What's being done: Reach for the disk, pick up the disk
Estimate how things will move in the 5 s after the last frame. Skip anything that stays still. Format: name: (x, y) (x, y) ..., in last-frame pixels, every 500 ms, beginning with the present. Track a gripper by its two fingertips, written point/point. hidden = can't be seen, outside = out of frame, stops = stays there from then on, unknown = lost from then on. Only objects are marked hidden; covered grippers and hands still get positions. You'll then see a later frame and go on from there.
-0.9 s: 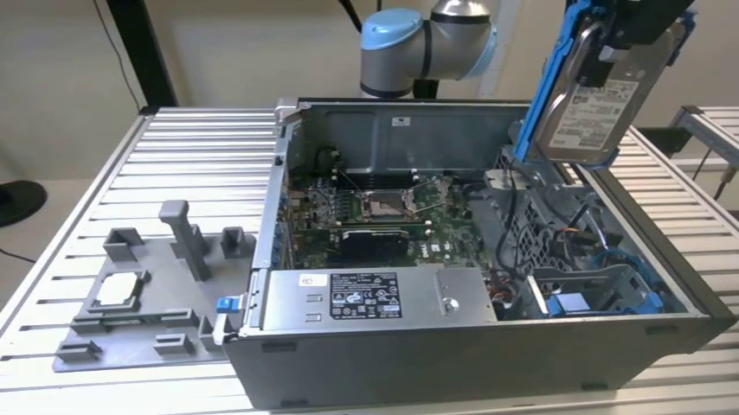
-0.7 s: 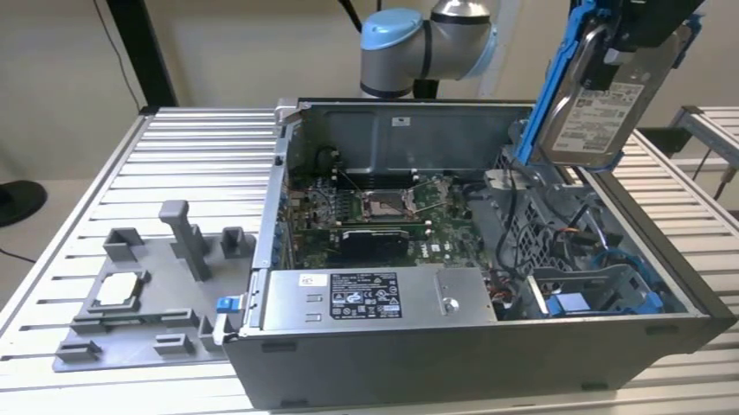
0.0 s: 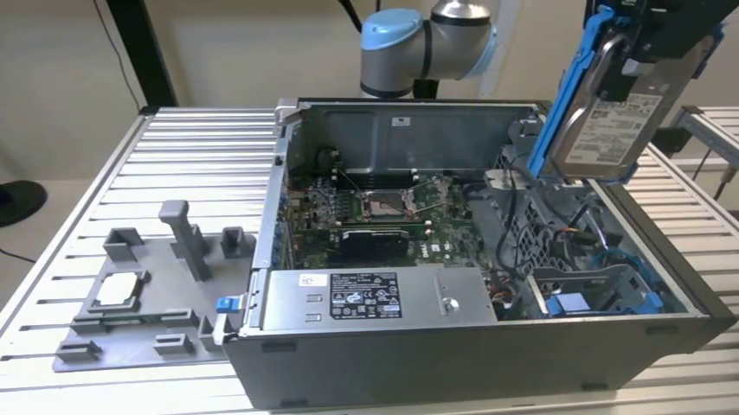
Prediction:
hard disk in blue caddy: (621, 100) (633, 111) (647, 123) (663, 136) (681, 152) (691, 160) (696, 164) (695, 162) (686, 154) stops
gripper: (608, 94)/(608, 94) (620, 105)/(620, 105) (634, 119)/(634, 119) (649, 134)/(649, 134) (667, 151)/(667, 151) (677, 161)/(677, 161) (678, 162)/(678, 162) (677, 161)/(677, 161) (668, 154)/(668, 154) stops

